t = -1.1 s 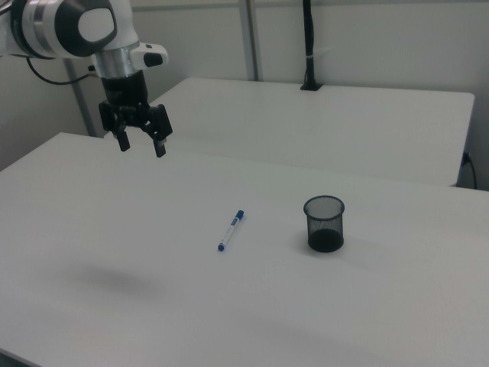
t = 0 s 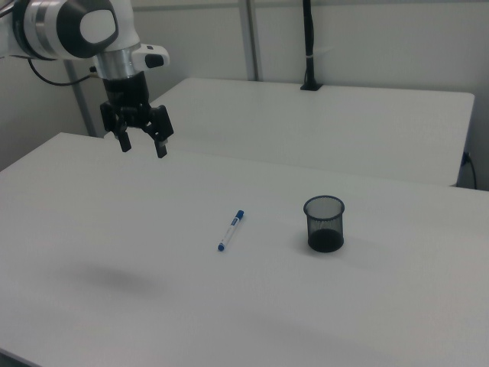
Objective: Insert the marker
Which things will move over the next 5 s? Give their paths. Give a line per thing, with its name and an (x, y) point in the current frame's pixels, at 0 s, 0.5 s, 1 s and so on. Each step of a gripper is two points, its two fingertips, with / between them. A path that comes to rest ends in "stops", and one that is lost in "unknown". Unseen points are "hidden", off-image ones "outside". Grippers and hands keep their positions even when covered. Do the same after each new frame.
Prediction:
blue and white marker: (231, 230) (231, 230) (231, 230) (231, 230) (231, 230) (231, 231) (242, 220) (262, 198) (283, 177) (321, 169) (331, 190)
gripper: (163, 156)/(130, 151) (179, 157)/(147, 152) (214, 171)/(184, 165) (240, 189)/(212, 182) (251, 206)/(226, 200) (248, 220)/(233, 218) (243, 223)/(237, 222) (256, 203)/(251, 202) (294, 166)/(289, 165) (335, 157)/(330, 154) (346, 179)/(340, 176)

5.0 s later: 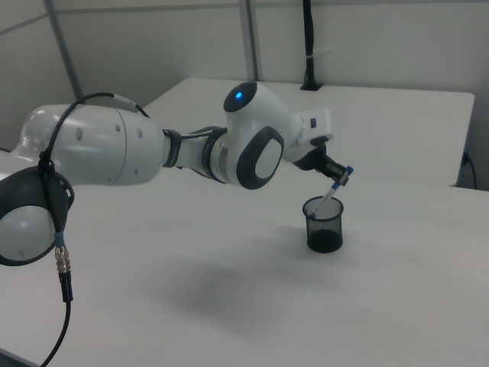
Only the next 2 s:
blue and white marker: (332, 192) (329, 205) (327, 218) stops
gripper: (346, 181)/(340, 178) (352, 184)/(332, 174) (313, 162)/(287, 151) (236, 140)/(210, 132) (171, 144)/(143, 141)

